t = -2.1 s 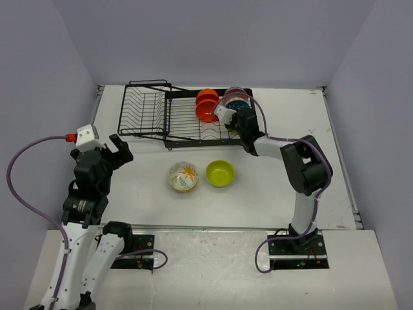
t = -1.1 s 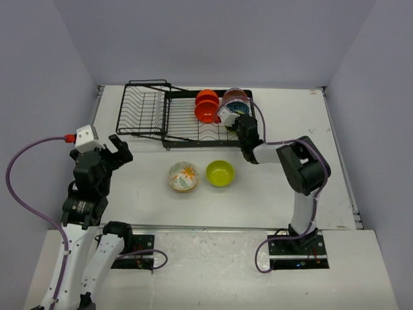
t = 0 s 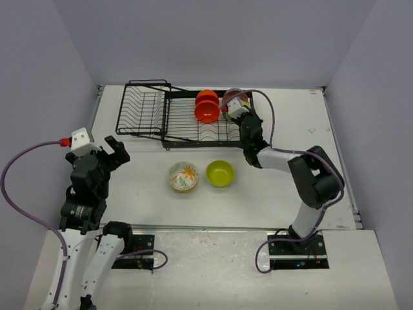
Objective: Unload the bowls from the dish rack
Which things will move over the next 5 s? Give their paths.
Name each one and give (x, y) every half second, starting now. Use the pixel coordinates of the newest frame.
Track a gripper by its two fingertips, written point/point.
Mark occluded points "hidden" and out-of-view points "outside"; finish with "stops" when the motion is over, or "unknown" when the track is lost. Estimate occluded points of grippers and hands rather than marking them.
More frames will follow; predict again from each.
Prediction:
lime green bowl: (239, 112) (223, 131) (227, 160) (223, 167) (221, 171) stops
robot's left gripper: (96, 153)/(121, 142) (95, 153)/(120, 142) (97, 152)/(122, 142) (97, 152)/(122, 143) (99, 152)/(124, 143) (99, 152)/(124, 143) (101, 152)/(125, 143) (101, 152)/(126, 143) (116, 147)/(140, 140) (156, 143)/(181, 144) (122, 156)/(148, 153)
robot's right gripper: (251, 108)/(252, 107) (233, 127)/(235, 126) (238, 162)/(240, 161) (229, 164)/(230, 163) (230, 169)/(231, 168) (227, 170)/(231, 168) (227, 168)/(234, 163) (234, 167)/(236, 165) (241, 150)/(249, 146) (255, 138)/(280, 134) (243, 114)/(261, 101)

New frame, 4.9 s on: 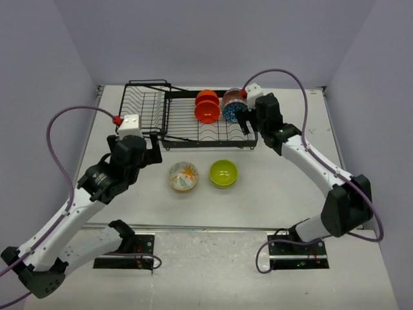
black wire dish rack: (187, 116) (187, 116) (187, 116) (186, 116) (186, 116) (186, 116) (186, 116) (186, 118) (185, 124) stops
orange bowl: (207, 111) (207, 111) (207, 111) (207, 111) (207, 110) (208, 108) (208, 108) (207, 107) (205, 108) (235, 109) (267, 154)
orange bowl: (207, 100) (207, 100) hidden hidden (207, 99) (207, 99) (207, 100) (208, 103) (208, 109) stops
blue patterned bowl: (236, 111) (236, 111) (236, 111) (236, 111) (236, 111) (236, 111) (236, 111) (236, 115) (236, 123) stops
brown patterned bowl: (235, 99) hidden (235, 99) (235, 99) (235, 99) (235, 99) (235, 100) (236, 104) (237, 110) stops
robot's left gripper: (130, 149)/(157, 147) (109, 156)/(135, 149) (117, 155)/(142, 149) (118, 155)/(143, 150) (118, 155)/(143, 150) (117, 154)/(142, 149) (117, 154)/(142, 149) (116, 154)/(141, 148) (116, 154)/(141, 148) (113, 154)/(139, 148) (112, 153)/(137, 147)
robot's right gripper: (246, 121)/(267, 111) (222, 106)/(232, 93) (209, 104)/(215, 94) (209, 103)/(210, 100) (211, 101)/(212, 100) (211, 100)/(212, 99) (210, 98)/(211, 97) (215, 106)/(215, 106) (214, 93)/(214, 92) (266, 92)/(267, 92) (277, 162)/(278, 162)

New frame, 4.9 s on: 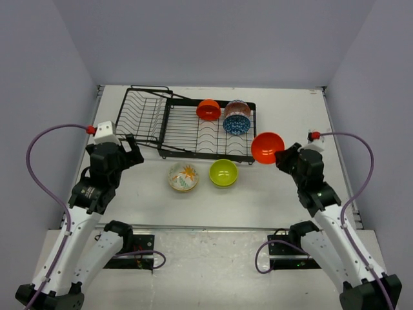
black wire dish rack: (185, 125) (185, 125) (185, 125) (185, 125) (185, 125) (185, 125) (185, 124) (183, 122) (181, 119) (179, 115) (178, 114)
orange bowl: (268, 148) (265, 171) (263, 181) stops
orange bowl: (208, 110) (208, 110) (208, 110) (208, 110) (208, 110) (208, 110) (209, 109) (208, 107) (205, 103) (203, 99) (203, 98)
blue patterned bowl: (236, 123) (236, 123) (236, 123) (236, 123) (236, 123) (236, 123) (236, 123) (235, 121) (232, 117) (230, 114) (229, 113)
brown patterned bowl: (237, 111) (237, 111) (237, 111) (237, 111) (237, 111) (237, 111) (237, 111) (235, 109) (233, 105) (230, 102) (229, 101)
robot's left gripper: (112, 153)/(137, 147) (112, 153)/(137, 147) (113, 154)/(139, 147) (126, 153)/(149, 149) (188, 127)/(207, 119) (208, 121)/(220, 107) (209, 105)/(212, 100) (216, 101)/(216, 101) (213, 96)/(213, 96) (209, 92)/(209, 92) (209, 92)/(209, 92)
robot's right gripper: (276, 152)/(277, 152) (271, 180)/(271, 181) (270, 191)/(271, 192) (265, 175)/(280, 189) (276, 161)/(290, 173) (265, 162)/(277, 173) (261, 161)/(273, 170) (260, 160)/(272, 168) stops

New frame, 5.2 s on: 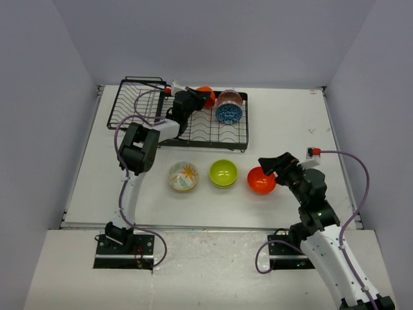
orange bowl: (204, 98) (205, 89) (208, 69) (221, 129) (223, 178) (236, 178) (238, 175) (247, 160) (266, 166) (262, 172) (256, 175)
robot's left gripper: (209, 93)/(209, 92) (211, 87)/(211, 87) (217, 65)/(218, 64) (234, 148)/(235, 149) (226, 197)/(227, 197) (233, 198)/(233, 198) (235, 193)/(235, 194) (221, 159)/(232, 184) (159, 135)/(186, 139) (161, 141)/(187, 144) (164, 143)/(190, 147)
robot's right gripper: (260, 159)/(273, 166) (260, 159)/(274, 166) (261, 158)/(275, 164) (271, 132)/(289, 136) (245, 145)/(260, 144) (236, 171)/(250, 167) (242, 173)/(244, 172) (259, 159)/(260, 159) (276, 170)/(277, 170) (273, 176)/(274, 176) (264, 178)/(265, 178)

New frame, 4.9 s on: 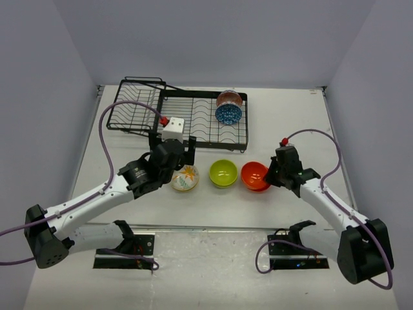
robot's left gripper: (164, 143)/(190, 147) (163, 144)/(188, 148) (155, 145)/(181, 148) (154, 146)/(180, 149) (154, 147)/(180, 150) (152, 147)/(178, 150) (154, 147)/(180, 151) (153, 148)/(179, 152) (153, 148)/(179, 151) (169, 145)/(194, 148) (207, 120)/(228, 114)
robot's right gripper: (264, 178)/(265, 179) (266, 175)/(267, 175) (269, 176)/(270, 176) (266, 177)/(267, 177) (264, 172)/(265, 173) (265, 174)/(266, 174) (262, 175)/(266, 176) (262, 173)/(268, 175) (266, 174)/(267, 174) (264, 168)/(271, 170) (263, 152)/(282, 156)

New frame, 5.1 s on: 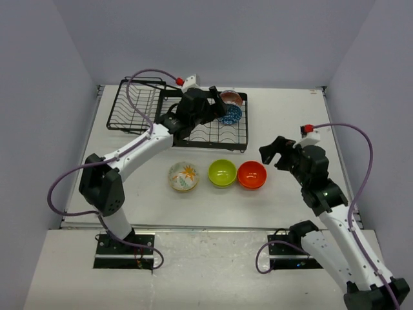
blue patterned bowl: (228, 113) (228, 113) (228, 113) (228, 112) (228, 111) (228, 109) (229, 107) (241, 107) (274, 130) (271, 151) (273, 150)
robot's left gripper: (207, 114)/(227, 107) (130, 138)/(157, 133) (124, 156)/(150, 153) (124, 155)/(150, 153) (124, 155)/(149, 154) (123, 155)/(149, 153) (120, 154)/(146, 152) (113, 151)/(138, 146) (116, 151)/(141, 148) (119, 153)/(144, 149) (121, 154)/(146, 150)
robot's right gripper: (260, 148)/(280, 152) (247, 118)/(269, 113) (230, 111)/(241, 98) (232, 106)/(235, 102) (234, 101)/(234, 100) (232, 100)/(233, 99) (234, 98)/(235, 97) (246, 92)/(247, 91) (280, 145)/(281, 145) (280, 160)/(281, 160) (279, 150)/(290, 158)

